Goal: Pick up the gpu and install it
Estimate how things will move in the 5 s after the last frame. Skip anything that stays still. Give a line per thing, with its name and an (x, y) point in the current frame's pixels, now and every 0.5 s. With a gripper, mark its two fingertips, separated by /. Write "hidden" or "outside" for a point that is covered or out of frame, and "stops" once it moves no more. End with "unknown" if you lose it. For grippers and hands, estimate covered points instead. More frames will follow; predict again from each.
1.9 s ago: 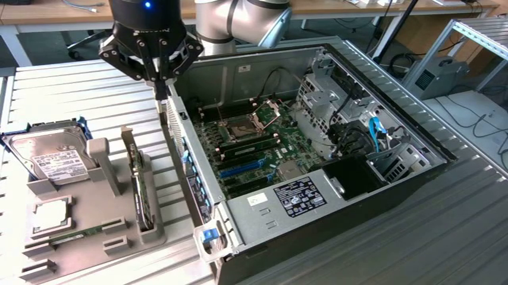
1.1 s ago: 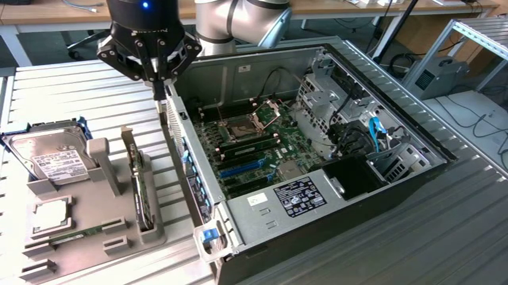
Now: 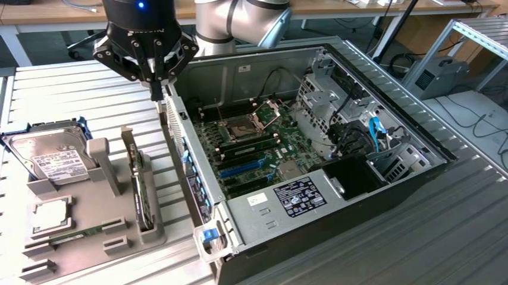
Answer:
gripper: (158, 97)/(158, 97) (157, 97)/(156, 97) (154, 97)/(154, 97) (151, 98)/(151, 98) (147, 99)/(147, 99) (144, 99)/(143, 99) (143, 99)/(142, 99) (143, 100)/(142, 100) (141, 101)/(141, 101) (140, 103)/(140, 103) (140, 106)/(140, 106)

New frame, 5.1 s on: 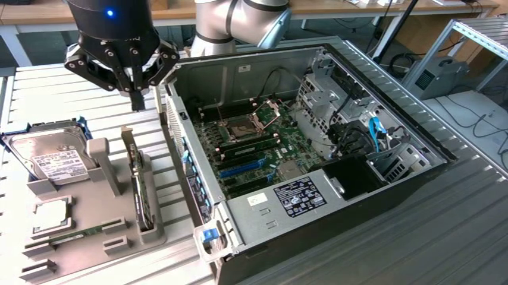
gripper: (140, 106)/(139, 106) (139, 108)/(139, 108) (139, 110)/(139, 110) (138, 112)/(138, 112) (138, 113)/(137, 114) (137, 116)/(137, 116) (137, 118)/(137, 118) (137, 119)/(137, 119) (138, 121)/(137, 121) stops

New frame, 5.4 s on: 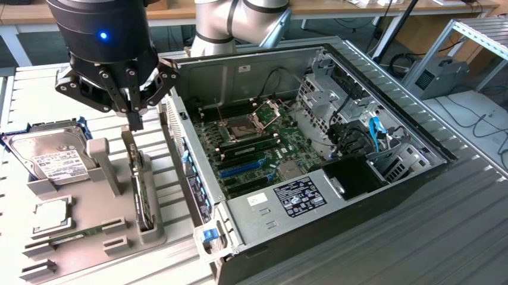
gripper: (138, 126)/(138, 126) (138, 128)/(138, 128) (139, 135)/(139, 135) (142, 147)/(142, 147) (153, 145)/(131, 149) (148, 150)/(126, 154) (147, 151)/(125, 155) (146, 152)/(125, 156) stops

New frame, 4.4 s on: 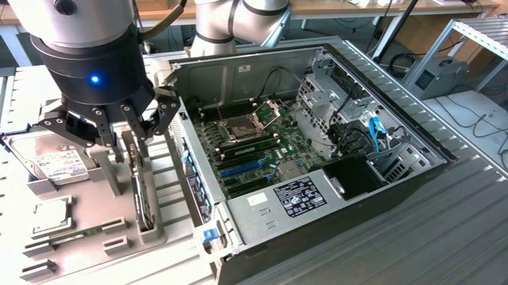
gripper: (145, 153)/(124, 158) (145, 154)/(123, 158) (144, 155)/(123, 159) (144, 156)/(122, 160) (143, 157)/(122, 161) (143, 157)/(122, 162) (142, 158)/(121, 163) (141, 160)/(120, 164) stops

